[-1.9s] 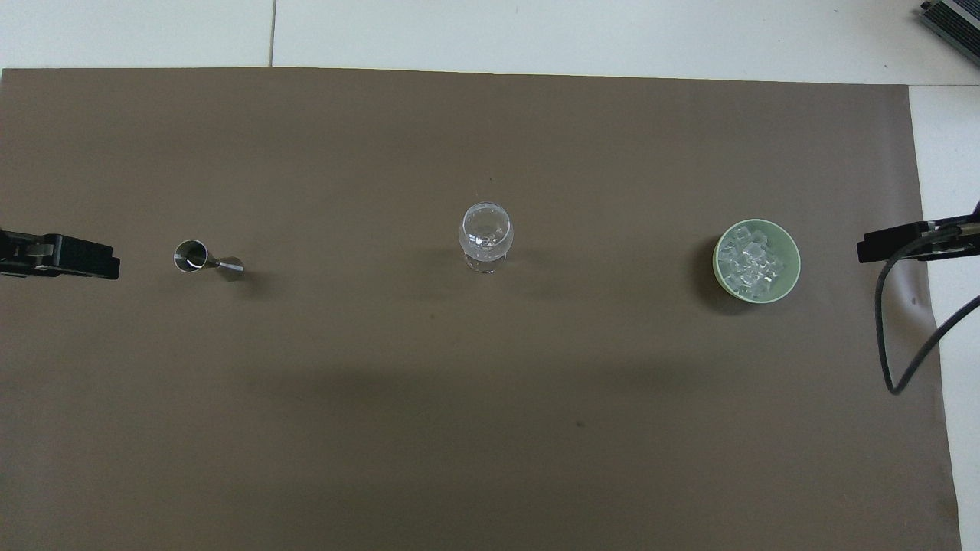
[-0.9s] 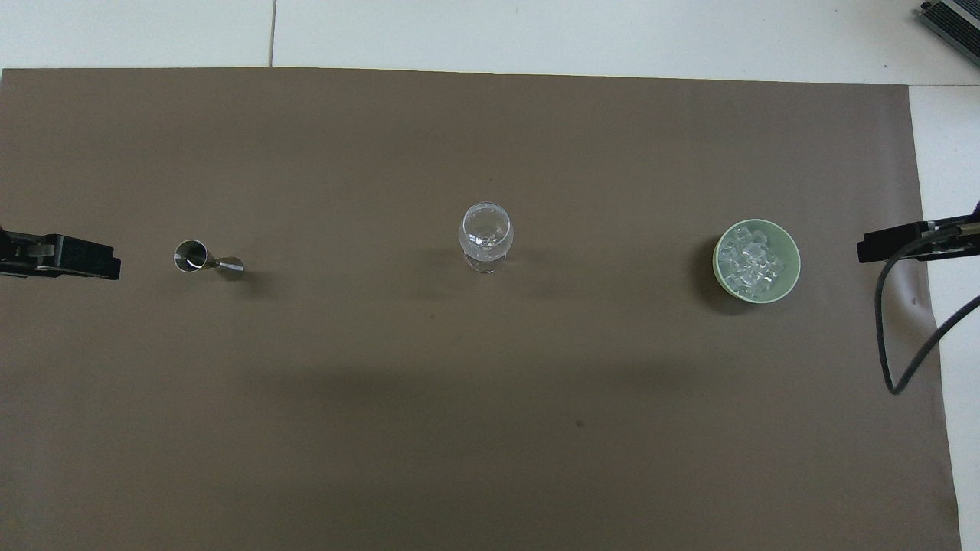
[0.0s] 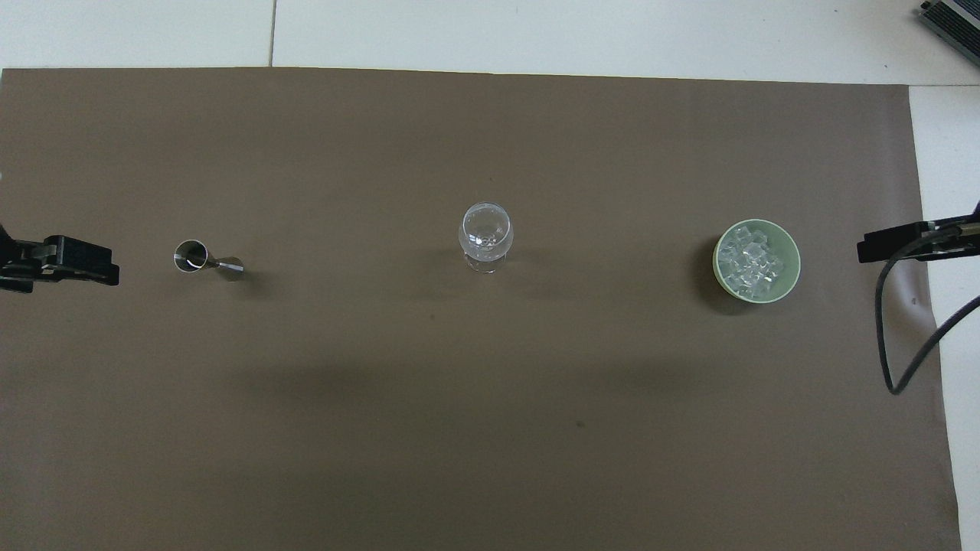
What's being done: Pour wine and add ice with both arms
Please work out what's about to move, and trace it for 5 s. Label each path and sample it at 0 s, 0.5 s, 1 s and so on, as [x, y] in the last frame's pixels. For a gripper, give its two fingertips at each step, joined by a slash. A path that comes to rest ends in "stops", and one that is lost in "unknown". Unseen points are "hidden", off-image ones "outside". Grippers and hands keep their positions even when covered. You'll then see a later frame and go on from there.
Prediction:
robot's left gripper: [111, 275]/[29, 283] [118, 250]/[57, 289] [112, 231]/[82, 293] [110, 235]/[107, 302] [112, 241]/[129, 302] [132, 263]/[160, 312] [150, 270]/[185, 311] [184, 254]/[224, 290] [192, 249]/[234, 282] [189, 247]/[233, 278] [189, 244]/[228, 268]

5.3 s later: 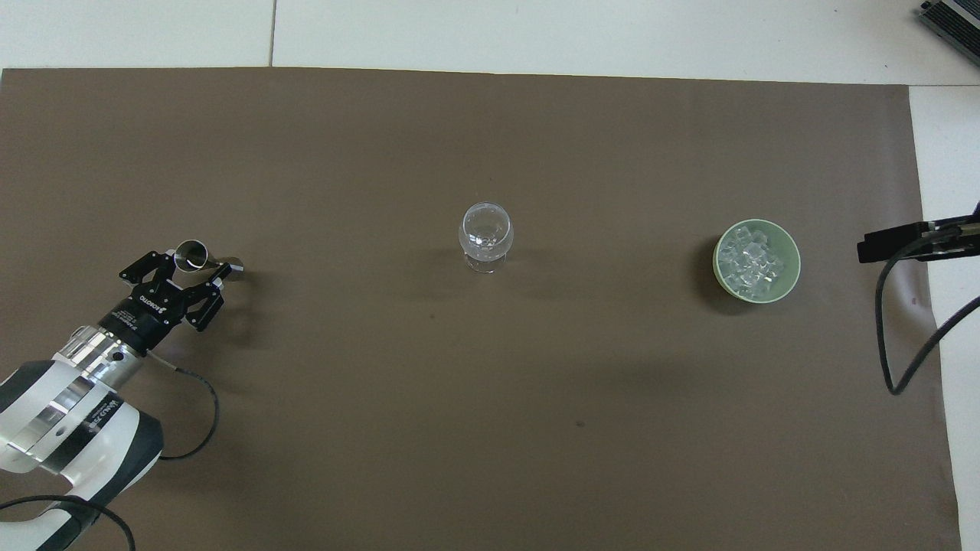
steel jigger: [208, 262] [207, 260] [204, 259] [204, 254] [199, 243] [215, 220] [254, 200] [302, 184] [349, 173] [387, 163] [411, 164]
robot's left gripper: [193, 243]/[225, 263] [200, 244]/[222, 257] [204, 245]/[219, 255] [207, 245]/[218, 251] [203, 235]/[214, 241] [219, 211]/[230, 219] [258, 190]/[269, 198] [306, 175]/[317, 185] [356, 166]/[368, 175] [387, 152]/[400, 162] [418, 160]/[430, 169]

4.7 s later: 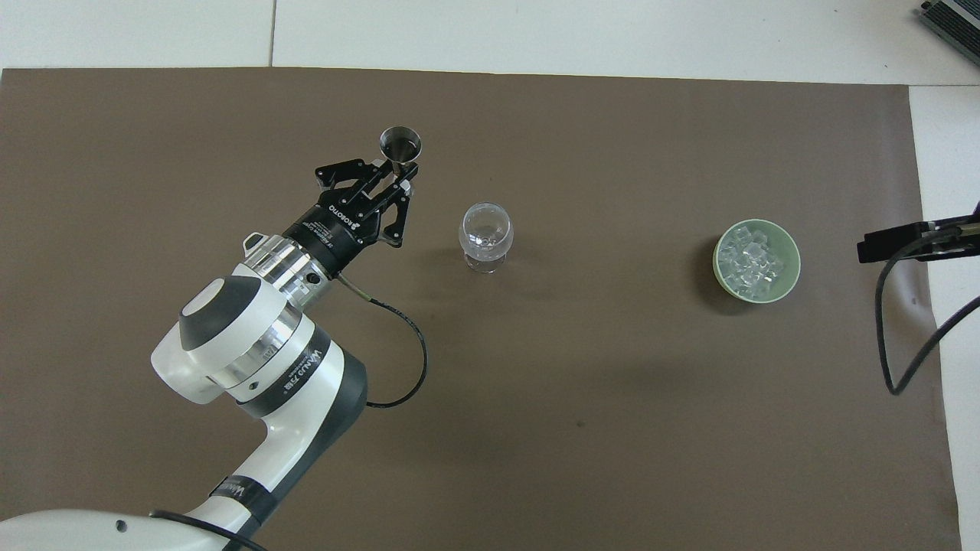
steel jigger: [400, 159] [417, 166] [436, 174] [445, 186] [450, 189] [453, 191] stops
robot's left gripper: [400, 153]/[412, 162] [424, 162]/[435, 172] [433, 166]/[444, 177] [445, 173]/[455, 185] [446, 171]/[455, 183] [448, 171]/[456, 184] [452, 175]/[459, 188] stops

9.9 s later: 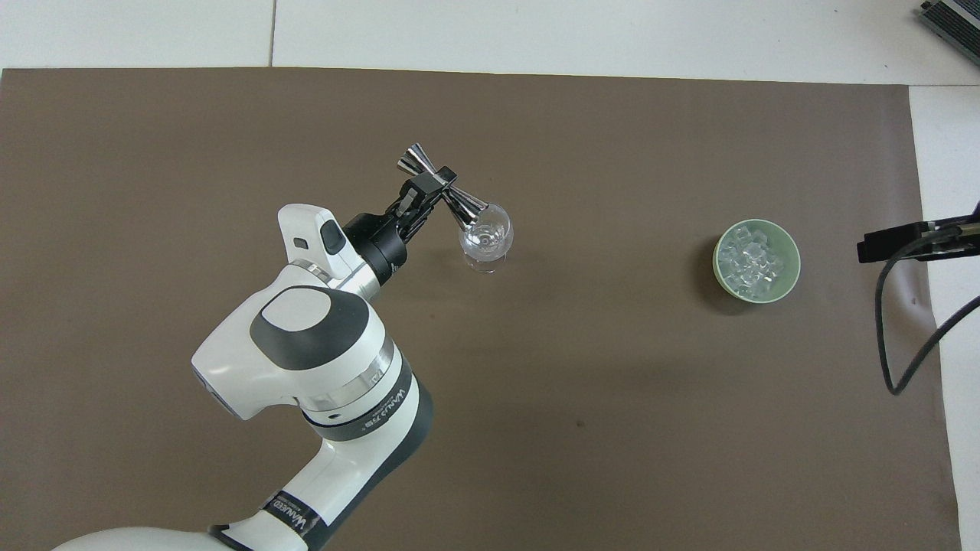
steel jigger: [444, 187] [447, 185] [449, 184] [449, 185] [445, 176] [425, 160] [378, 145] [335, 139] [275, 152] [234, 169] [205, 194]
robot's left gripper: [448, 169]/[444, 178] [451, 169]/[446, 178] [453, 168]/[449, 177] [454, 169]/[450, 178] [446, 161]/[446, 173] [412, 140]/[420, 154] [371, 135]/[384, 147] [329, 137]/[343, 146] [273, 151]/[287, 158] [236, 168]/[249, 174] [210, 187]/[222, 194]

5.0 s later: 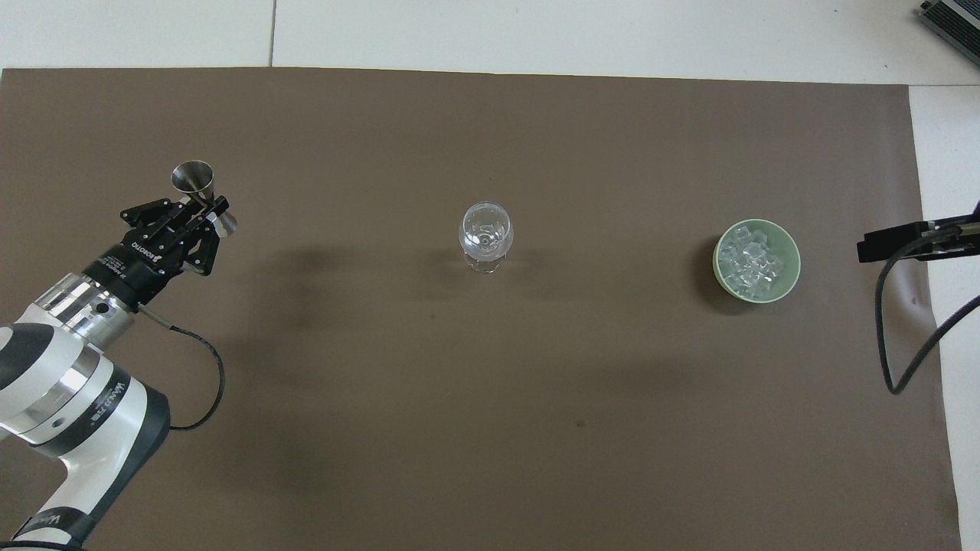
steel jigger: [202, 196] [192, 222] [187, 241] [190, 248] [195, 252] [195, 255] [186, 265] stops
robot's left gripper: [209, 190]/[221, 197] [194, 219]/[203, 227] [198, 234]/[206, 242] [199, 240]/[207, 248] [202, 243]/[211, 251] [203, 247]/[211, 255] [198, 248]/[209, 258] [194, 244]/[210, 260] [179, 242]/[210, 278] [166, 251]/[194, 297] [122, 250]/[139, 304]
robot's right gripper: [949, 246]/[866, 252] [949, 246]/[866, 252] [949, 246]/[866, 252] [949, 246]/[866, 252] [950, 246]/[866, 252] [950, 232]/[867, 237] [895, 224]/[821, 228] [828, 229]/[767, 232] [803, 236]/[746, 241] [782, 255]/[730, 260] [780, 244]/[731, 250]

